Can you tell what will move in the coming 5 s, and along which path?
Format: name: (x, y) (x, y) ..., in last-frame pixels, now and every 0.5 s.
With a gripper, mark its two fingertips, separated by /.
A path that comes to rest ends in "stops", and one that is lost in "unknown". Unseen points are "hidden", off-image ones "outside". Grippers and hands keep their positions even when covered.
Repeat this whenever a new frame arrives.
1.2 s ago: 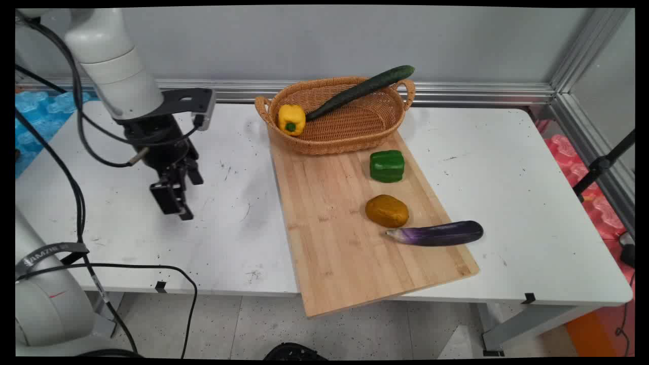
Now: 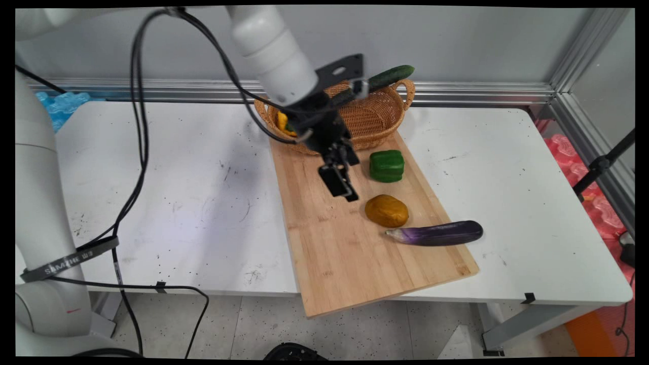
brown potato: (386, 211) (386, 211) (386, 211) (386, 211) (386, 211) (388, 209) (394, 191) (388, 157) (375, 128) (362, 106) (363, 102)
robot gripper: (353, 199)/(355, 163) (372, 206)/(375, 170) (381, 216)/(385, 179) (386, 223)/(391, 187) (389, 224)/(392, 194) (392, 223)/(394, 197) (398, 205)/(400, 179) (392, 169)/(394, 144) (379, 140)/(381, 117) (365, 117)/(367, 95) (368, 114)/(368, 92)

